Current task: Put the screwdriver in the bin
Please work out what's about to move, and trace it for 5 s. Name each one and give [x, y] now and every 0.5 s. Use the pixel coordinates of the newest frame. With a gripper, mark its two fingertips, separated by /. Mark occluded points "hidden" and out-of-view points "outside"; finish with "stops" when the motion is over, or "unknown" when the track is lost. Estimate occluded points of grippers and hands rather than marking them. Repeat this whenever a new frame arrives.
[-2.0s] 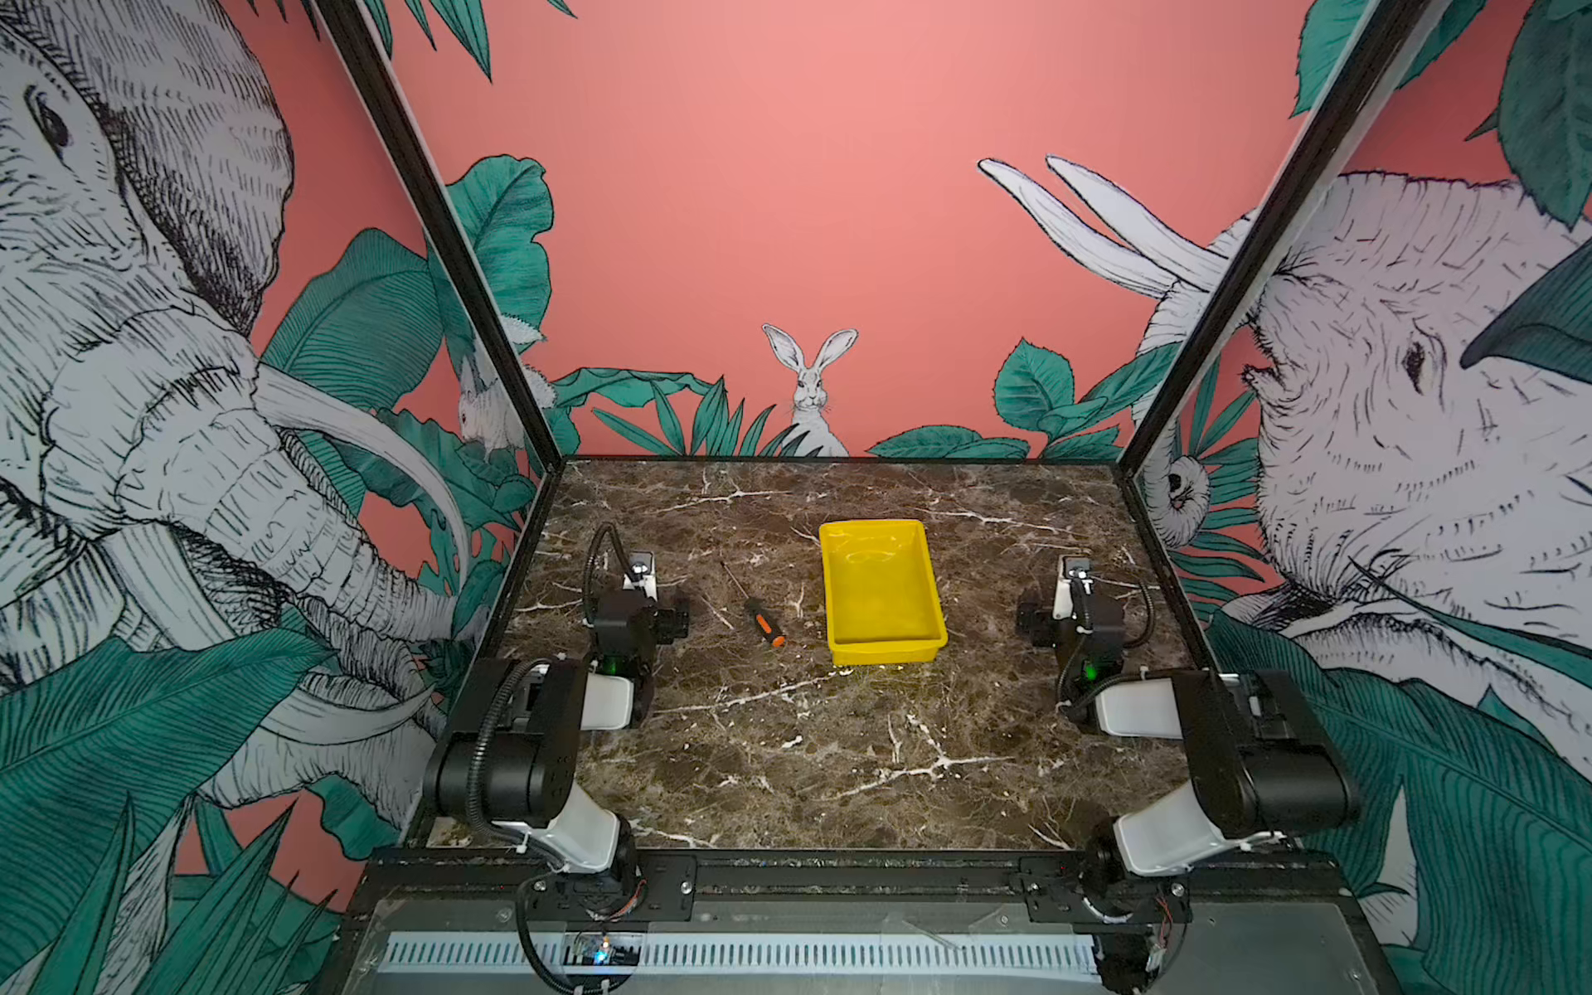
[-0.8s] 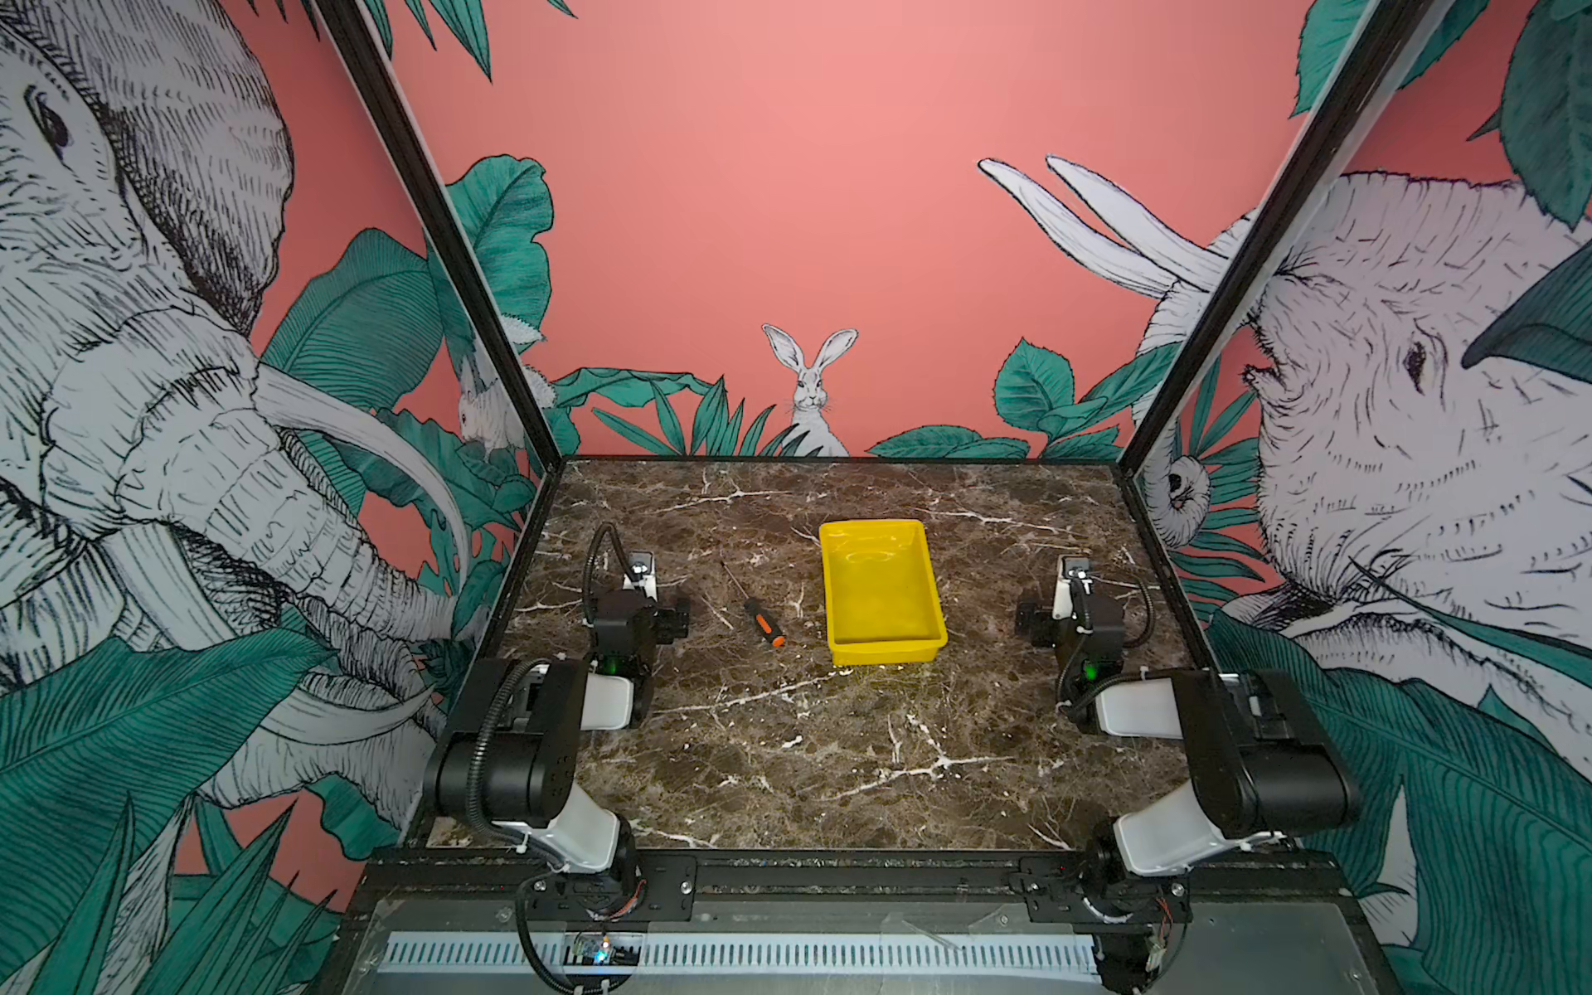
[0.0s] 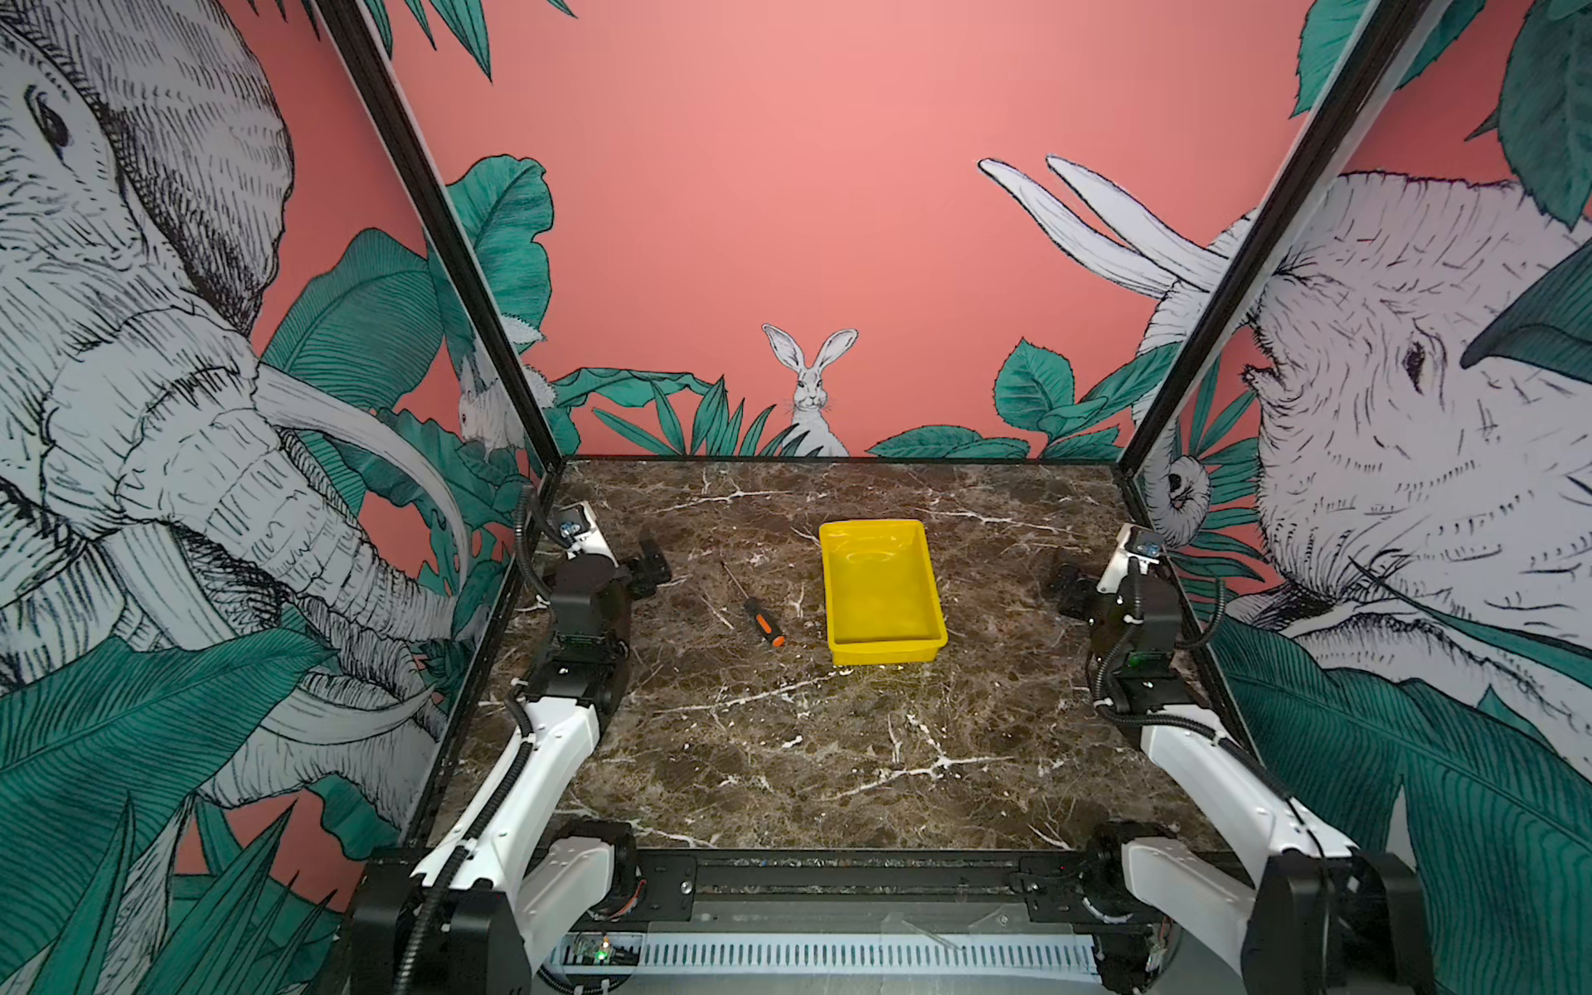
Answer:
black and orange screwdriver: [756, 609] [756, 609] [756, 609] [756, 609] [756, 609] [756, 609] [759, 609] [767, 608] [771, 607] [820, 579] [870, 591]
left gripper: [577, 532]/[647, 530] [699, 563]/[757, 575] [734, 595]/[781, 612] [741, 604]/[781, 622] [746, 609]/[779, 624] [749, 611]/[779, 623] [754, 612]/[779, 620] [758, 612]/[777, 618] [761, 610]/[778, 615] [810, 584]/[830, 589] [858, 598]/[875, 606]
right gripper: [1055, 557]/[1119, 555] [1032, 580]/[1082, 561] [1005, 590]/[1047, 565] [980, 595]/[1017, 567] stops

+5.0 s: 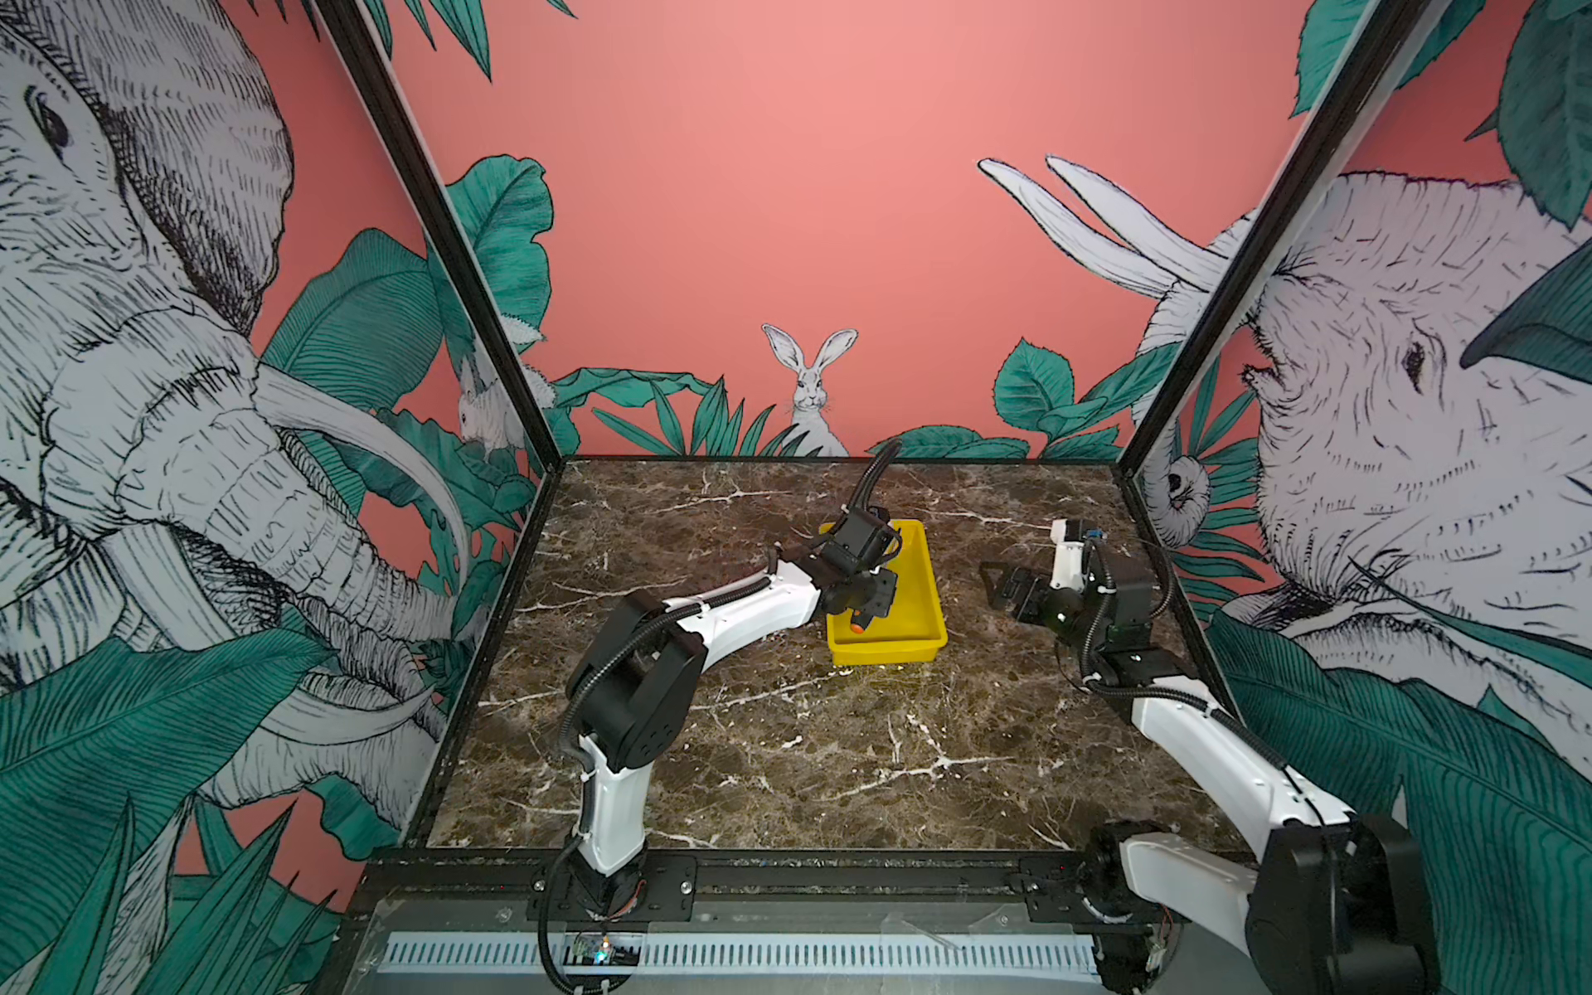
left gripper: [861, 599]/[878, 607] [873, 607]/[891, 614] [859, 597]/[893, 614] [846, 561]/[891, 578] [768, 517]/[828, 532] [644, 562]/[711, 570] [619, 585]/[687, 587] stops
right gripper: [985, 592]/[1010, 562] [988, 597]/[1012, 570] [983, 599]/[1010, 574] [981, 599]/[1008, 573] [978, 587]/[1015, 560] [983, 577]/[1035, 557] [1017, 582]/[1080, 577] [1015, 614]/[1082, 612] [1019, 602]/[1086, 602] stops

